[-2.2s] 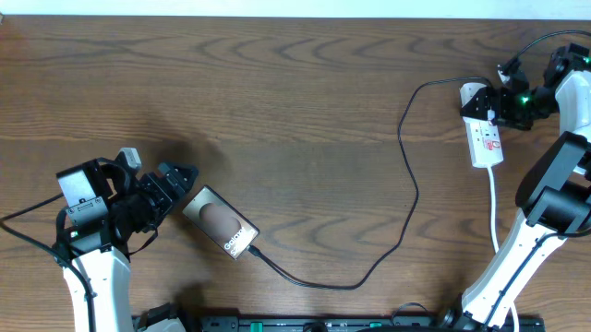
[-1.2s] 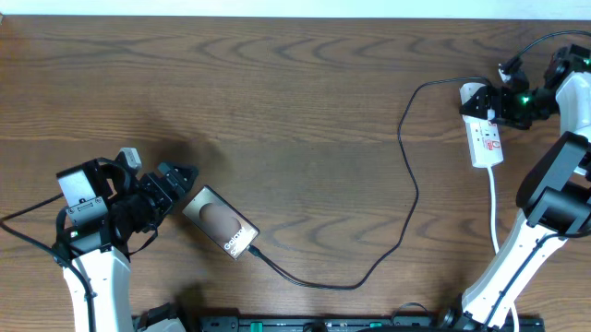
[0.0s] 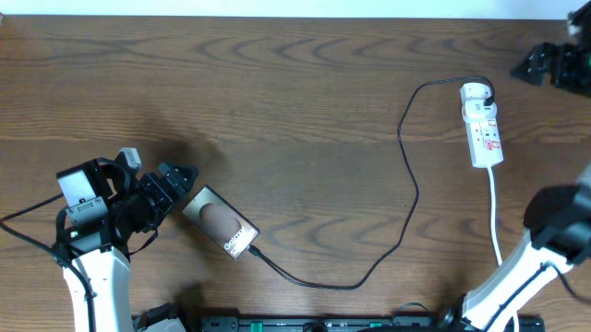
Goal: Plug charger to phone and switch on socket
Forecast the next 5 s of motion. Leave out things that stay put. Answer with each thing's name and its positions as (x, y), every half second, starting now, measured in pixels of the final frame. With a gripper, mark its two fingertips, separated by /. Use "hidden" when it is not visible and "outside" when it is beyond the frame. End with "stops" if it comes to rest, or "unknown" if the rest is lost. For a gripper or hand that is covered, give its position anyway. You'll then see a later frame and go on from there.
robot's left gripper: (173, 194)/(195, 169) (173, 194)/(195, 169) (173, 194)/(195, 169) (167, 193)/(192, 169) (176, 163)/(224, 182) (172, 182)/(218, 194) (155, 187)/(201, 190) stops
robot's right gripper: (517, 70)/(560, 79) (534, 57)/(588, 63) (534, 57)/(588, 63) (534, 57)/(588, 63) (534, 57)/(588, 63) (534, 57)/(588, 63) (534, 57)/(588, 63) (534, 57)/(588, 63) (534, 57)/(588, 63) (545, 57)/outside (552, 228)/outside

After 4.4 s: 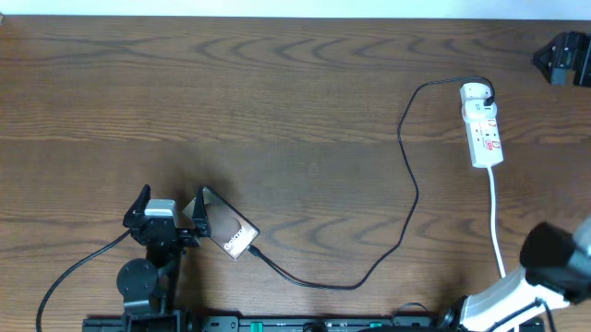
robot's right gripper: (539, 57)/outside (560, 194)/outside (538, 176)/outside (448, 183)/(519, 141) (397, 228)/(441, 191) (390, 229)/(432, 199) (412, 210)/(458, 206) (436, 181)/(486, 183) (429, 187)/(477, 189) stops

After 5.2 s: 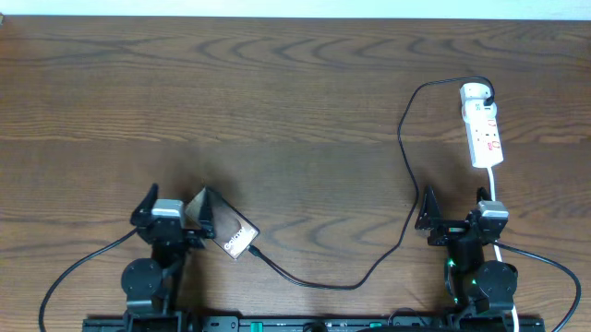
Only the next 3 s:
robot's left gripper: (161, 187)/(207, 191) (177, 186)/(222, 194) stops

